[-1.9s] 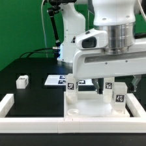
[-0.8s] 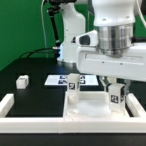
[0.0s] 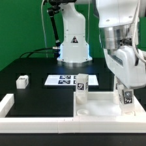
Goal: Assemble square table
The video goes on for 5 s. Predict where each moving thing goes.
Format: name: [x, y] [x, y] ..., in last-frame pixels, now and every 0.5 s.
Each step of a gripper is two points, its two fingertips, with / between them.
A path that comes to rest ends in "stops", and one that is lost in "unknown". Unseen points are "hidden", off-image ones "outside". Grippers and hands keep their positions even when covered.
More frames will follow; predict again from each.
white table leg: [126, 99] [126, 99] [126, 99] [127, 99] [128, 99] [128, 99] [131, 99] [130, 99] [128, 99] stops
gripper: [124, 92]/[127, 96] [121, 90]/[132, 98] [116, 91]/[140, 96] [114, 96]/[141, 96] [122, 96]/[134, 97] [122, 95]/[132, 98] [131, 94]/[133, 98] [128, 92]/[135, 99] [120, 93]/[142, 100] [115, 95]/[142, 98] [123, 96]/[135, 98]

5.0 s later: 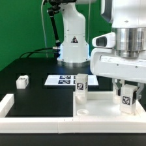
gripper: [123, 96]/[135, 98] [125, 95]/[130, 99] [130, 95]/[131, 99] [125, 94]/[143, 101] [119, 95]/[145, 100] [119, 96]/[142, 98] [124, 96]/[134, 99] [127, 95]/[130, 100] [127, 94]/[131, 101] [123, 94]/[142, 101] [117, 97]/[144, 99]

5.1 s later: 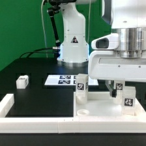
gripper: [117, 97]/[144, 99] [124, 97]/[136, 99] [126, 96]/[133, 100] [129, 96]/[131, 101] [126, 95]/[142, 103] [121, 96]/[145, 101] [120, 99]/outside [123, 99]/[135, 101] [122, 98]/[130, 101] [125, 96]/[128, 101] [127, 96]/[125, 101]

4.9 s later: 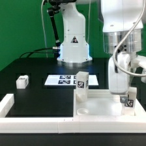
gripper: [127, 96]/[125, 101] [127, 96]/[124, 101] [132, 81]/[129, 89] [127, 73]/[124, 79] [118, 73]/[118, 77] [79, 68]/[86, 70] [74, 69]/[89, 70] [37, 70]/[57, 70] [12, 71]/[33, 73] [20, 77]/[40, 76] [5, 78]/[23, 78]

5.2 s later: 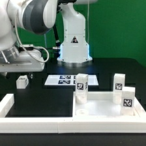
white table leg: [23, 82] [23, 82] [23, 82] [22, 82] [22, 82] [22, 80] [23, 69] [22, 64] [21, 60] [34, 62] [53, 60]
gripper: [9, 78]/[27, 77] [8, 78]/[25, 77] [9, 78]/[26, 77] [13, 80]/[30, 80] [18, 80]/[25, 80] [18, 80]/[25, 80] [19, 65]/[27, 65] [16, 66]/[25, 66] [18, 58]/[27, 57] [28, 62]/[37, 62] [54, 59]/[65, 59]

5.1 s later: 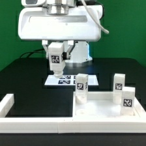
white table leg: [57, 60] [67, 67] [79, 80] [83, 86] [84, 89] [83, 92] [83, 94] [83, 99] [82, 100] stops
gripper: [53, 59]/[64, 59] [60, 65]/[71, 65] [72, 77]/[84, 78] [80, 85]/[91, 86] [79, 88]/[90, 89] [77, 91]/[88, 91] [78, 93]/[89, 94] [78, 98]/[90, 99] [74, 99]/[95, 101] [72, 99]/[97, 101] [67, 90]/[93, 91]

